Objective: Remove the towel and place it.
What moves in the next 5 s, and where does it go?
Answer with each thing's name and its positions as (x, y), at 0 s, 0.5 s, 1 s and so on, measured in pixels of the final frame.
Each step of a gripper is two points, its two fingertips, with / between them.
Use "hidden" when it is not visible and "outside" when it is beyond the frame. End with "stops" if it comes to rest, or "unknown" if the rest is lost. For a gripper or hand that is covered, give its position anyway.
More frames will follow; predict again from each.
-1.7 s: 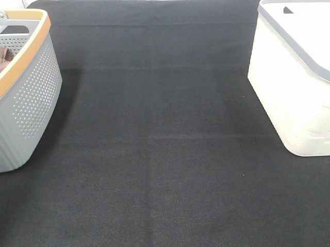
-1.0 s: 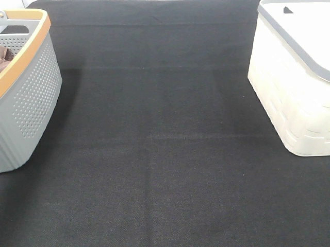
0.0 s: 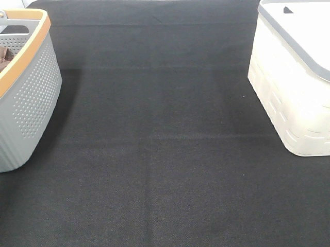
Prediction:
brown towel: (3, 62) (3, 62) (3, 62) (3, 62) (3, 62) (3, 60) (4, 58) (10, 47) (30, 19) (53, 25) (114, 46)

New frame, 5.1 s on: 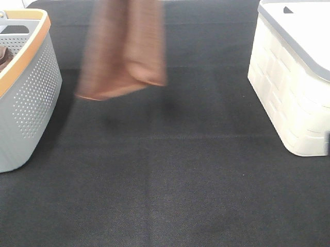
brown towel: (124, 49) (207, 49) (158, 61) (165, 69) (168, 67) (170, 66) (170, 66) (167, 67) (167, 66) (166, 64) (159, 64)
right gripper: outside outside (192, 78)/(226, 53) (118, 100)/(166, 75) (111, 92)/(160, 67) (89, 102)/(148, 69) (96, 105)/(154, 72) (111, 99)/(167, 72) (100, 105)/(159, 75) (88, 113)/(150, 81) (121, 108)/(173, 85)

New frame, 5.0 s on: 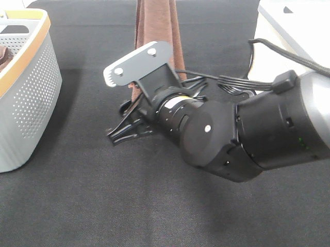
brown towel: (159, 64) (153, 67) (146, 67) (144, 75) (142, 75) (141, 73) (132, 66) (129, 66) (126, 69) (123, 68) (118, 62)
right gripper: (121, 108)/(173, 85) (133, 97)/(180, 80) (137, 94)/(180, 77) (138, 92)/(176, 75) (147, 91)/(174, 78) (159, 90)/(173, 82) (155, 68)/(165, 63) (144, 84)/(162, 75) (135, 107)/(174, 84) (124, 81)/(171, 57) (67, 97)/(134, 62)

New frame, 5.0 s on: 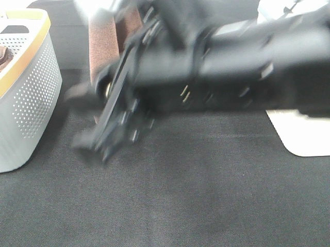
brown towel: (118, 62) (130, 69) (127, 69) (127, 67) (125, 67) (123, 69) (122, 68) (116, 67) (109, 67) (114, 63) (124, 60)
right gripper: (67, 97)/(134, 62) (29, 105)/(91, 69) (90, 92)/(139, 72) (125, 100)/(162, 82) (136, 95)/(162, 82) (134, 96)/(162, 82) (145, 90)/(162, 82) (151, 81)/(158, 78) (144, 70)/(151, 67) (144, 52)/(150, 48) (135, 27)/(150, 18)

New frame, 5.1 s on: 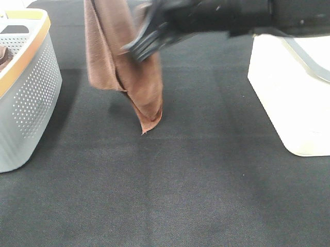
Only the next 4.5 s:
brown towel: (126, 59) (110, 62) (125, 69) (141, 50) (169, 32) (168, 35) (164, 68) (165, 89) (162, 111) (161, 133)
left gripper: outside outside outside outside outside outside (88, 48)/(93, 48) (86, 79)/(91, 80) (78, 130)/(84, 131) (73, 133)/(99, 140)
right gripper: (133, 23)/(150, 13) (106, 93)/(151, 66) (166, 107)/(178, 98) (182, 15)/(188, 12) outside (236, 1)/(241, 1) (233, 56)/(237, 57) (239, 94)/(243, 96) (240, 136)/(246, 138) (234, 150)/(259, 145)

